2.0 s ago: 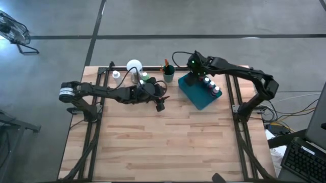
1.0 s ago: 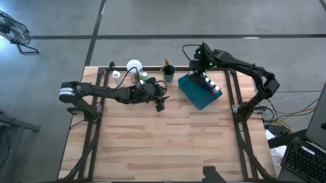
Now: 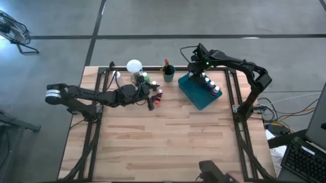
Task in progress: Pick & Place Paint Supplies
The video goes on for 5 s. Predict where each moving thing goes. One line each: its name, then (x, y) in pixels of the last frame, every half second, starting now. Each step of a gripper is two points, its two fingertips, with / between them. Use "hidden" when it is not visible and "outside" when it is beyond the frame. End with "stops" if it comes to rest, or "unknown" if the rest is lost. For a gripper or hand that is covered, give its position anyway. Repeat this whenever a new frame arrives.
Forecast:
robot's left gripper: (159, 86)/(162, 93) (159, 86)/(162, 93) (159, 86)/(162, 93) (159, 86)/(162, 93) (159, 86)/(162, 93) (159, 86)/(162, 93) (159, 86)/(162, 93) (159, 86)/(162, 93) (158, 86)/(162, 93) (158, 93)/(163, 97) (156, 95)/(162, 98)
robot's right gripper: (190, 77)/(189, 74) (190, 77)/(189, 74) (190, 77)/(189, 75) (188, 77)/(188, 75) (189, 77)/(188, 75) (189, 77)/(188, 74) (189, 77)/(188, 73) (189, 75)/(188, 71) (189, 71)/(189, 68) (190, 61)/(190, 60) (192, 62)/(192, 59)

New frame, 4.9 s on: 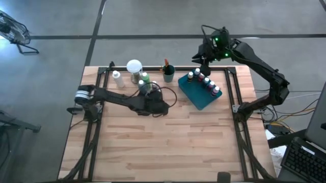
red paint bottle: hidden hidden hidden hidden hidden hidden hidden hidden (170, 101) (174, 97) (177, 94)
robot's left gripper: (155, 94)/(161, 97) (157, 94)/(162, 97) (156, 96)/(163, 99) (154, 98)/(161, 101) (155, 98)/(161, 100) (157, 101)/(160, 102) (161, 103)/(164, 105) (169, 104)/(171, 108) (169, 102)/(170, 106) (172, 98)/(173, 103) (177, 93)/(178, 97)
robot's right gripper: (192, 61)/(192, 59) (192, 63)/(193, 59) (192, 63)/(193, 59) (193, 63)/(193, 61) (193, 63)/(193, 62) (194, 65)/(194, 63) (196, 69)/(196, 66) (195, 75)/(195, 74) (191, 83)/(190, 82) (187, 92)/(186, 86) (185, 95)/(183, 89)

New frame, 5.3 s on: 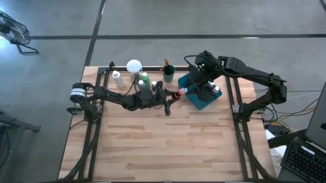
red paint bottle: (180, 94) (180, 94) (181, 93) (181, 93) (181, 93) (181, 93) (184, 91) (193, 84) (198, 78) (196, 79) (194, 80)
robot's left gripper: (179, 94)/(180, 98) (179, 95)/(181, 99) (179, 94)/(181, 98) (180, 93)/(181, 98) (180, 93)/(181, 98) (180, 93)/(181, 98) (178, 88)/(181, 99) (169, 84)/(174, 93) stops
robot's right gripper: (185, 95)/(183, 89) (184, 93)/(182, 85) (185, 93)/(183, 87) (185, 93)/(184, 88) (184, 92)/(183, 88) (185, 92)/(184, 88) (186, 92)/(185, 88) (194, 86)/(195, 83) (200, 79)/(200, 75) (197, 79)/(196, 76) (194, 79)/(194, 76)

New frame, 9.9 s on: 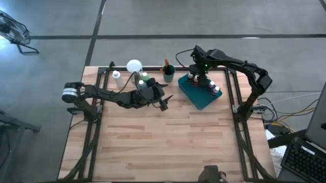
robot's left gripper: (168, 85)/(173, 95) (168, 85)/(173, 95) (168, 85)/(172, 95) (158, 87)/(162, 97) (154, 84)/(154, 94) (155, 82)/(154, 92) (157, 77)/(160, 86) (155, 89)/(164, 94) (146, 102)/(154, 107) (133, 97)/(142, 101) (132, 95)/(140, 99)
robot's right gripper: (197, 80)/(196, 74) (193, 76)/(193, 70) (191, 74)/(191, 70) (189, 78)/(189, 77) (187, 79)/(188, 77) (188, 80)/(188, 78) (189, 80)/(189, 79) (190, 79)/(190, 77) (190, 76)/(190, 76) (188, 75)/(188, 73) (185, 73)/(186, 70)

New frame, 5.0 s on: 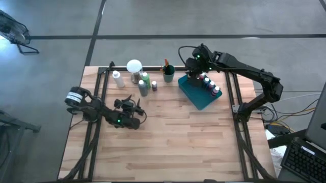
gray paint bottle: (143, 88) (143, 88) (143, 88) (143, 88) (143, 88) (143, 87) (143, 87) (142, 87) (144, 89) (149, 95) (154, 101)
robot's left gripper: (132, 95)/(140, 99) (135, 94)/(142, 98) (137, 90)/(144, 94) (139, 90)/(146, 94) (139, 88)/(146, 92) (139, 89)/(146, 93) (138, 88)/(148, 93) (138, 84)/(147, 89) (138, 84)/(147, 88) (142, 87)/(147, 90) (151, 98)/(155, 103)

